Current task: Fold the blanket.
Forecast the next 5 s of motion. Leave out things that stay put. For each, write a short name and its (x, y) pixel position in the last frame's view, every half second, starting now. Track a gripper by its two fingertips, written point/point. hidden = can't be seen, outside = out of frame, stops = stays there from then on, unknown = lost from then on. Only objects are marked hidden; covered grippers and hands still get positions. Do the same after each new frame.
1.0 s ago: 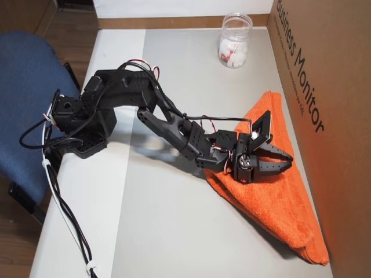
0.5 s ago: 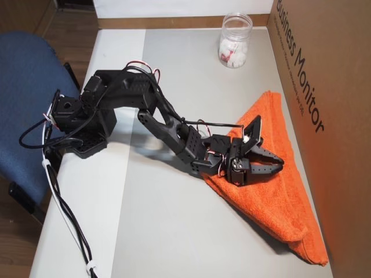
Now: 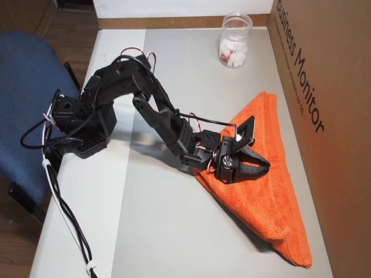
orange towel: (257, 178) (244, 172) (238, 170) (236, 169) stops
black robot gripper: (268, 169)/(270, 165) (254, 154)/(255, 151) (246, 145)/(248, 142) (243, 140)/(245, 137) (241, 135)/(242, 131) (228, 121)/(229, 118) (199, 107)/(201, 104) (182, 107)/(184, 104) (170, 111)/(172, 108) (162, 120)/(164, 117) (154, 127)/(156, 124)

